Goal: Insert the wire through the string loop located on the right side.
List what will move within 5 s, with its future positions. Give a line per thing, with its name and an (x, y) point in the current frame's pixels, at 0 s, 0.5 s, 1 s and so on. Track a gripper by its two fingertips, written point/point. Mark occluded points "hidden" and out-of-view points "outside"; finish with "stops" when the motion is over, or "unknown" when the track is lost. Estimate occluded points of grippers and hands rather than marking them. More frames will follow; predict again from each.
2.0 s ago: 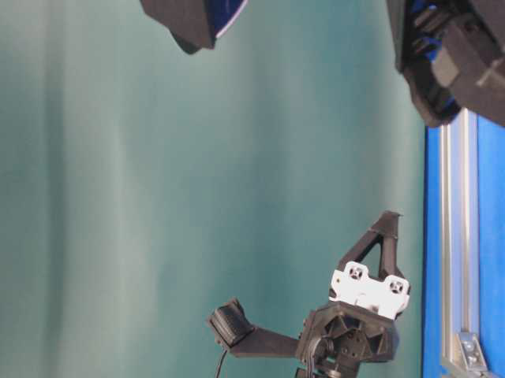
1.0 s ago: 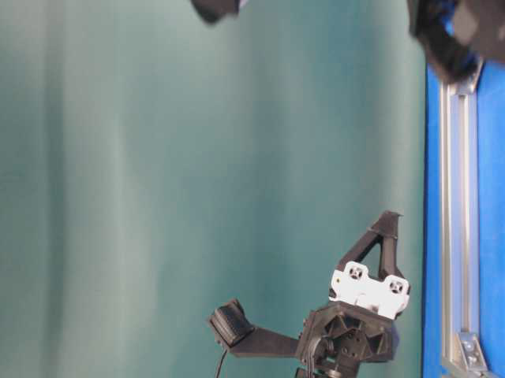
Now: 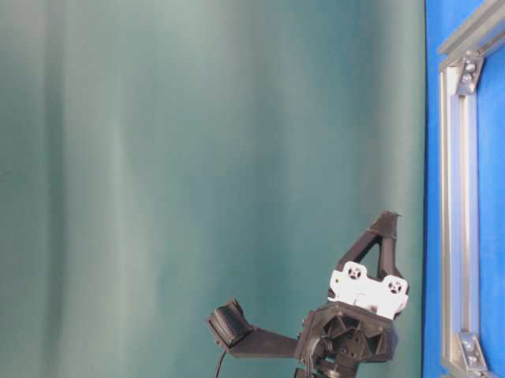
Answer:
left gripper: (387, 211)/(395, 213) (387, 211)/(395, 213) (387, 211)/(395, 213) (387, 211)/(395, 213) (387, 211)/(395, 213) (387, 211)/(395, 213) (387, 211)/(395, 213) (387, 211)/(395, 213) (388, 210)/(395, 212) (391, 208)/(398, 210) (409, 198)/(418, 201)

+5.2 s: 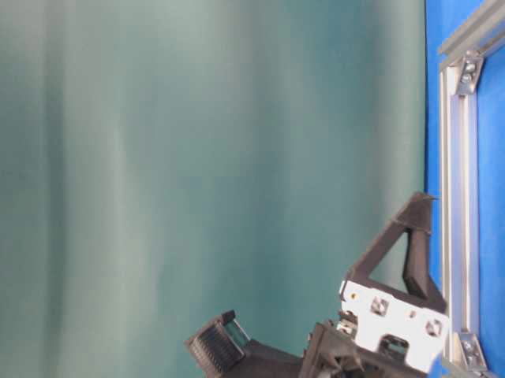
left gripper: (421, 192)/(430, 195) (462, 191)/(474, 195) (472, 111)/(483, 116) (481, 32)/(492, 36) (493, 0)/(501, 2) outside outside outside outside outside outside

